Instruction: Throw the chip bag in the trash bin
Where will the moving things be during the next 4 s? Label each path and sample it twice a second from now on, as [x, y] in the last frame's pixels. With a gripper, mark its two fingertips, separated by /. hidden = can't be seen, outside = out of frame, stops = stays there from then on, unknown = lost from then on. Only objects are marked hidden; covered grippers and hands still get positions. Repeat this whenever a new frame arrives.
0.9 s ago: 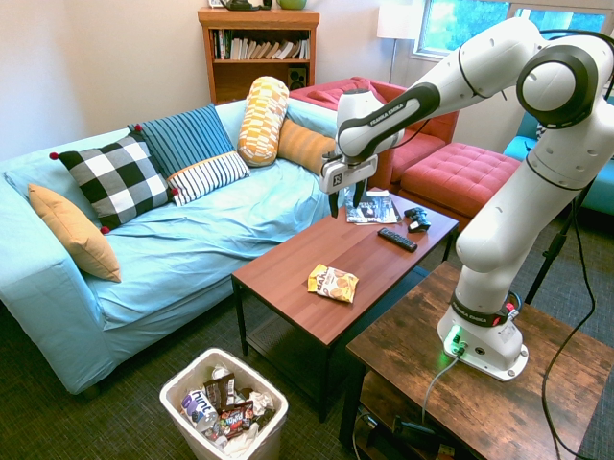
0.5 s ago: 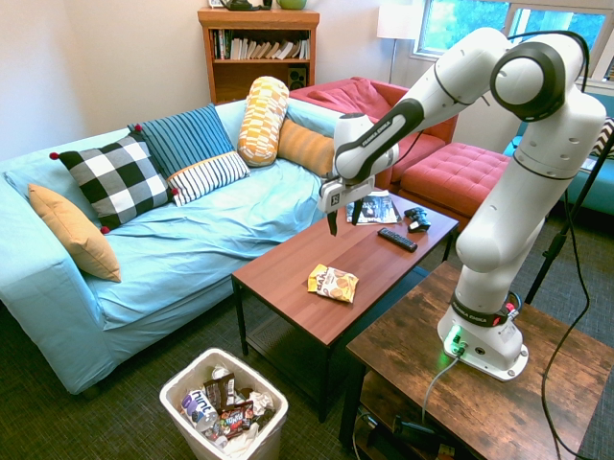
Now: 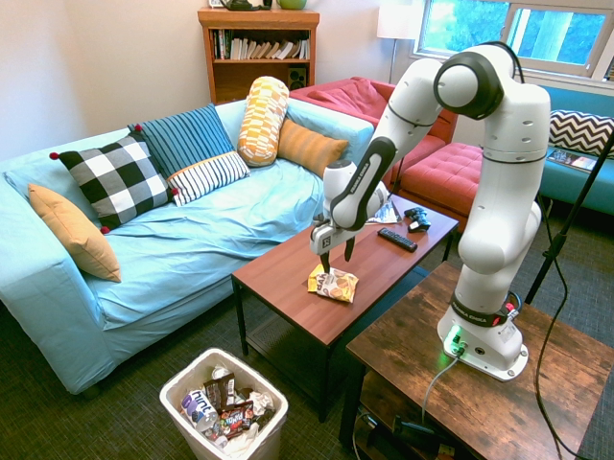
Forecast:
yellow chip bag: [333, 284] [333, 284] [332, 284] [331, 284] [330, 285] [325, 278] [285, 289] [253, 330] [233, 388]
robot gripper: [327, 273]/[347, 261] [325, 291]/[345, 278] [326, 292]/[341, 281] [328, 291]/[338, 283] [329, 290]/[335, 286] [325, 282]/[330, 278] [285, 293]/[289, 288] [253, 334]/[257, 329] [232, 392]/[237, 387]

